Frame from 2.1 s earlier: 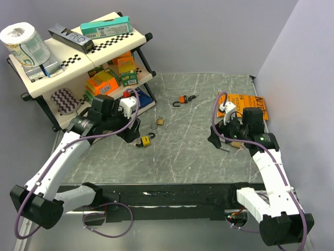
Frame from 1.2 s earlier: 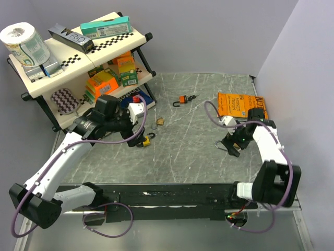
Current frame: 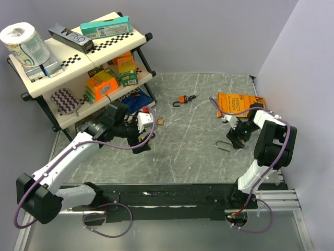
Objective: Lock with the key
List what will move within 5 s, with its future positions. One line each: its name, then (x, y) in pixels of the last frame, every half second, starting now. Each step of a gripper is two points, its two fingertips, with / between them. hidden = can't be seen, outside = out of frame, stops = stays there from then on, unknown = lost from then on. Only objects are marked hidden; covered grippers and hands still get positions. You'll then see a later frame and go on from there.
large brass padlock: (229, 145) (228, 143) (218, 145) (203, 149) (187, 153) (182, 154) (181, 153) (183, 139) (185, 129) stops
silver key of large padlock: (241, 148) (241, 147) hidden hidden hidden hidden (193, 164) hidden (205, 131) hidden hidden
robot's left gripper: (146, 132)/(151, 148) (146, 131)/(151, 148) (148, 132)/(153, 148) (159, 134)/(163, 148) (171, 145)/(171, 159) (174, 156)/(174, 157) (172, 152)/(172, 153) (175, 140)/(175, 140) (176, 132)/(176, 132) stops
robot's right gripper: (234, 148)/(239, 137) (234, 145)/(237, 137) (227, 148)/(231, 140) (204, 147)/(206, 137) (193, 158)/(193, 148) (190, 159)/(190, 149) (194, 149)/(197, 135) (194, 145)/(195, 129) (192, 143)/(191, 129) (190, 136)/(189, 133) (188, 136)/(187, 133)

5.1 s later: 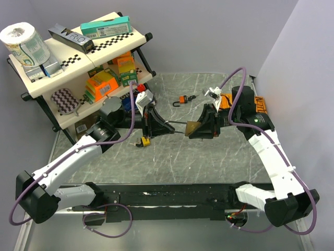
large brass padlock: (184, 128) (184, 130) (185, 131) (184, 135) (180, 142) (180, 141) (177, 139) (171, 135) (174, 136) (175, 138) (176, 141)
silver key of large padlock: hidden hidden hidden hidden (196, 145) (195, 145) (198, 144) (217, 139) hidden hidden (247, 134)
robot's left gripper: (174, 130)/(174, 130) (178, 133)/(178, 133) (181, 135)/(181, 135) (179, 137)/(179, 137) (172, 144)/(172, 144) (172, 143)/(172, 143) (168, 140)/(168, 140) (162, 135)/(162, 135) (166, 139)/(166, 139) (167, 140)/(167, 140) (167, 142)/(167, 142)
robot's right gripper: (188, 136)/(187, 133) (187, 138)/(187, 135) (187, 137)/(186, 135) (187, 142)/(186, 135) (194, 141)/(194, 131) (194, 146)/(193, 142) (194, 146)/(194, 145) (214, 136)/(215, 135) (244, 140)/(246, 139) (248, 136)/(250, 135) (241, 133)/(249, 131)

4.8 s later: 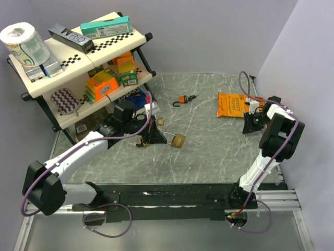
large brass padlock: (174, 140) (179, 144) (184, 144) (188, 143) (188, 143) (221, 132) (235, 137) stops
robot's left gripper: (167, 141)/(167, 141) (171, 146)/(171, 146) (180, 145)/(180, 145) (183, 143)/(183, 143) (183, 143)/(184, 143) (167, 134)/(175, 135) (153, 120)/(165, 128) (152, 119)/(164, 129) (152, 121)/(163, 132) (155, 112)/(164, 123) (151, 119)/(164, 122)
robot's right gripper: (243, 133)/(246, 132) (238, 127)/(251, 123) (201, 140)/(209, 125) (188, 153)/(192, 136) (188, 150)/(191, 139) (216, 140)/(224, 135) (229, 142)/(239, 142) (230, 138)/(240, 138) (226, 136)/(241, 137) (228, 121)/(244, 120) (221, 108)/(235, 103)

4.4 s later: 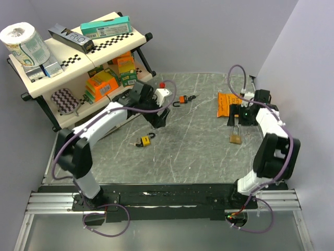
small brass padlock: hidden hidden (159, 123) (159, 123) (159, 124) (160, 126) (172, 135) (177, 150) (178, 155) stops
silver key of small padlock: hidden hidden hidden hidden hidden hidden (181, 133) (185, 148) (187, 153) (189, 154) hidden
robot's left gripper: (155, 113)/(164, 125) (151, 119)/(164, 122) (155, 123)/(165, 125) (154, 123)/(164, 126) (155, 123)/(164, 125) (159, 123)/(165, 125) (174, 134)/(178, 137) (179, 152)/(180, 154) (181, 154)/(182, 156) stops
robot's right gripper: (228, 125)/(243, 125) (223, 107)/(238, 102) (218, 111)/(229, 105) (217, 112)/(229, 107) (217, 113)/(229, 107) (217, 115)/(228, 109) (207, 139)/(216, 124) (196, 156)/(197, 139) (189, 162)/(188, 148) (184, 159)/(182, 149) (183, 155)/(183, 155)

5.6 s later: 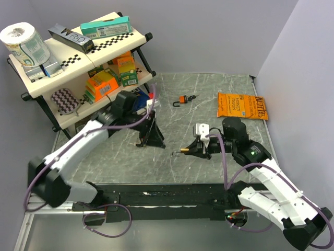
robot's left gripper: (164, 139)/(165, 146) (170, 152)/(170, 161) (173, 156)/(173, 156) (173, 156)/(173, 156) (174, 156)/(174, 156) (175, 156)/(175, 156) (176, 155)/(176, 155) (175, 154)/(175, 157) (175, 155)/(175, 156) (177, 156)/(177, 156) (178, 159)/(178, 159)
robot's right gripper: (185, 152)/(185, 150) (182, 150)/(182, 149) (182, 151)/(182, 150) (183, 147)/(184, 138) (188, 157)/(188, 141) (184, 160)/(184, 150) (184, 158)/(183, 153) (184, 156)/(184, 154) (184, 156)/(184, 154) (184, 156)/(184, 154) (183, 159)/(182, 157)

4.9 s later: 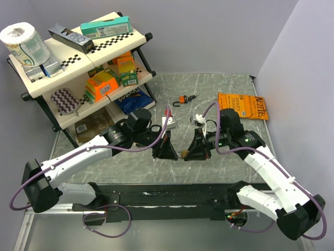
small brass padlock: (183, 155) (183, 157) (178, 151) (176, 152) (175, 153) (172, 152) (171, 150) (170, 150) (171, 149) (175, 151) (177, 156)
silver key of small padlock: hidden hidden (185, 150) (184, 151) (184, 152) (192, 148) (208, 141) (216, 139) (219, 139) (219, 139) hidden
robot's left gripper: (178, 158)/(178, 158) (179, 161)/(179, 161) (173, 153)/(173, 153) (171, 156)/(171, 156) (170, 156)/(170, 156) (167, 155)/(167, 155) (167, 154)/(167, 154) (166, 153)/(166, 153) (166, 153)/(166, 153) (171, 156)/(171, 156) (173, 159)/(173, 159)
robot's right gripper: (183, 158)/(183, 156) (182, 160)/(182, 158) (185, 155)/(184, 144) (185, 151)/(184, 144) (183, 151)/(183, 151) (192, 147)/(192, 147) (208, 140)/(208, 140) (220, 139)/(220, 139) (215, 136)/(223, 137) (204, 128)/(217, 122) (183, 159)/(186, 139)

